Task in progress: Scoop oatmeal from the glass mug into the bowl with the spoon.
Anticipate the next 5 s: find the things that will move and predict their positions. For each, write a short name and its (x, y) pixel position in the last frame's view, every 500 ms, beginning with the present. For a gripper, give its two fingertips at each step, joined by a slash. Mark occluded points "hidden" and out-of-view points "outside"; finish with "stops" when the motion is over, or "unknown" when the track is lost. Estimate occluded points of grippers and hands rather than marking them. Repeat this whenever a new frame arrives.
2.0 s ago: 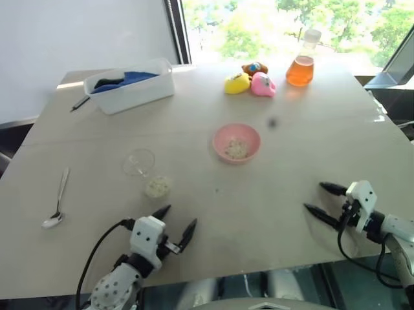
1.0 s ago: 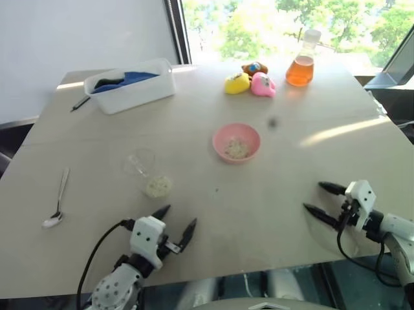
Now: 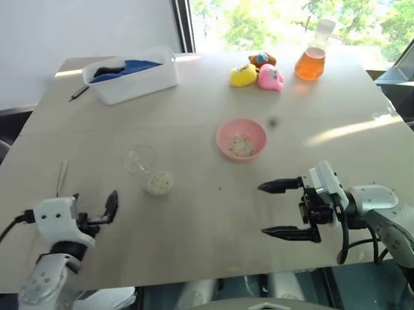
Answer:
metal spoon: (56, 196) (54, 198) (52, 200) (54, 200) (55, 201) (52, 142) (101, 93) (178, 66) (208, 56) (208, 58) (211, 60)
glass mug with oatmeal: (148, 171) (146, 172) (144, 172) (145, 172) (146, 172) (146, 171) (141, 173) (135, 176) (131, 177) stops
pink bowl: (241, 139) (238, 139) (237, 139) (236, 139) (235, 140) (236, 140) (233, 139) (227, 138) (223, 138) stops
left gripper: (78, 193)/(116, 190) (52, 201)/(85, 195) (34, 205)/(67, 198) (45, 204)/(63, 202) (56, 204)/(58, 205) (53, 150)/(57, 152) (99, 100)/(102, 102) (170, 72)/(172, 76) (199, 63)/(201, 67) (199, 66)/(201, 70) (195, 67)/(199, 75)
right gripper: (257, 188)/(261, 231) (259, 189)/(261, 230) (260, 187)/(261, 227) (256, 182)/(258, 225) (252, 178)/(255, 223) (249, 154)/(244, 189) (242, 97)/(232, 117) (224, 41)/(218, 46) (216, 6)/(212, 5) (222, 19)/(219, 18) (225, 21)/(222, 21)

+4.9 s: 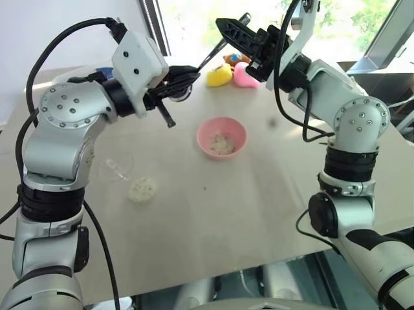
metal spoon: (206, 61) (231, 59) (247, 56) (252, 55) (261, 55) (261, 58) (261, 60) (260, 61) (259, 62) (258, 64) (256, 65)
glass mug with oatmeal: (128, 178) (128, 178) (128, 178) (131, 177) (131, 176) (131, 176) (128, 177) (126, 170) (129, 170) (139, 175) (144, 176)
left gripper: (199, 68)/(201, 74) (182, 61)/(195, 78) (43, 143)/(60, 145) (70, 157)/(91, 164) (91, 156)/(110, 165) (110, 153)/(126, 162) (117, 151)/(131, 161) (120, 155)/(128, 160) (123, 156)/(128, 160) (126, 158)/(133, 160) (125, 162)/(135, 165)
right gripper: (219, 21)/(216, 20) (248, 24)/(245, 23) (264, 25)/(261, 24) (268, 23)/(266, 22) (277, 24)/(275, 24) (277, 27)/(274, 26) (278, 29)/(275, 29) (277, 30)/(274, 30) (275, 32)/(273, 31) (274, 34)/(272, 33) (272, 35)/(269, 34)

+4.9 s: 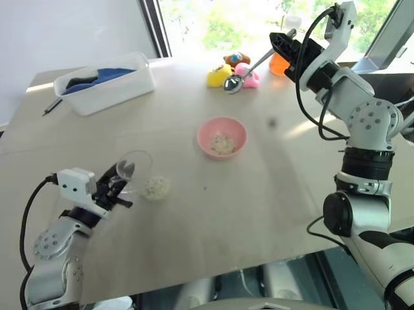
metal spoon: (256, 65) (256, 65) (255, 66) (255, 67) (254, 67) (254, 68) (254, 68) (254, 68) (254, 68) (253, 70) (254, 73)
glass mug with oatmeal: (143, 176) (147, 179) (149, 177) (152, 175) (151, 176) (151, 177) (151, 177) (152, 177) (153, 177) (159, 180) (163, 183)
left gripper: (125, 161)/(135, 163) (126, 168)/(138, 172) (126, 167)/(139, 170) (125, 165)/(140, 169) (125, 170)/(140, 174) (125, 172)/(140, 176) (126, 174)/(141, 177) (128, 175)/(141, 178) (129, 177)/(140, 180) (130, 176)/(138, 178) (131, 175)/(137, 176)
right gripper: (272, 35)/(269, 34) (272, 35)/(270, 34) (271, 36)/(269, 35) (270, 36)/(268, 36) (270, 37)/(268, 37) (270, 39)/(267, 38) (270, 39)/(267, 39) (270, 39)/(267, 39) (269, 39)/(267, 39) (269, 41)/(266, 41) (269, 44)/(266, 44)

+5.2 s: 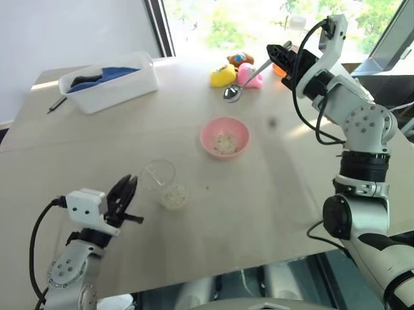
metal spoon: (254, 74) (254, 74) (256, 75) (256, 76) (255, 76) (254, 76) (235, 81) (204, 89) (201, 121) (199, 127) (200, 128)
glass mug with oatmeal: (164, 184) (164, 184) (164, 184) (164, 176) (162, 163) (161, 150) (164, 139) (171, 134) (186, 139) (188, 141) (190, 141)
left gripper: (131, 174)/(137, 176) (132, 167)/(150, 175) (144, 158)/(161, 168) (145, 148)/(160, 157) (143, 140)/(153, 146) (140, 131)/(146, 134) (139, 123)/(145, 125) (145, 120)/(150, 122) (164, 125)/(169, 127) (168, 123)/(174, 125) (172, 122)/(177, 125)
right gripper: (269, 46)/(267, 46) (269, 46)/(267, 46) (271, 46)/(268, 46) (271, 48)/(269, 48) (270, 48)/(268, 48) (269, 48)/(267, 48) (247, 51)/(245, 51) (213, 55)/(210, 55) (195, 101)/(192, 103) (195, 106)/(192, 108) (198, 105)/(195, 106)

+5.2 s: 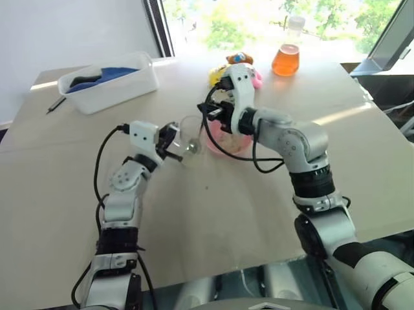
metal spoon: (201, 128) (191, 139) (191, 139) (191, 136) (199, 125) (212, 109) (224, 101) (237, 92) (250, 96) (251, 93) (245, 78)
right gripper: (199, 105)/(197, 106) (183, 117)/(181, 119) (181, 119)/(179, 121) (183, 116)/(180, 117) (200, 102)/(197, 102) (219, 84)/(217, 85) (236, 75)/(235, 77) (254, 67)/(252, 68) (266, 71)/(264, 72) (262, 67)/(260, 68) (254, 49)/(251, 50)

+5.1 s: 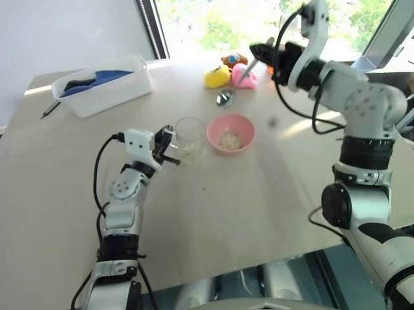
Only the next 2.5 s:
metal spoon: (244, 75) (212, 103) (195, 144) (190, 141) (198, 141) (205, 139)
glass mug with oatmeal: (189, 141) (188, 142) (187, 144) (184, 145) (192, 144) (199, 143)
pink bowl: (231, 134) (231, 135) (232, 135) (231, 135) (236, 135) (241, 136)
left gripper: (169, 125)/(173, 128) (168, 129)/(173, 131) (168, 132)/(173, 134) (164, 137)/(177, 143) (157, 168)/(174, 175) (157, 193)/(177, 202)
right gripper: (252, 46)/(250, 46) (215, 64)/(212, 66) (199, 71)/(192, 73) (234, 43)/(228, 44) (275, 109)/(262, 119) (306, 163)/(290, 180)

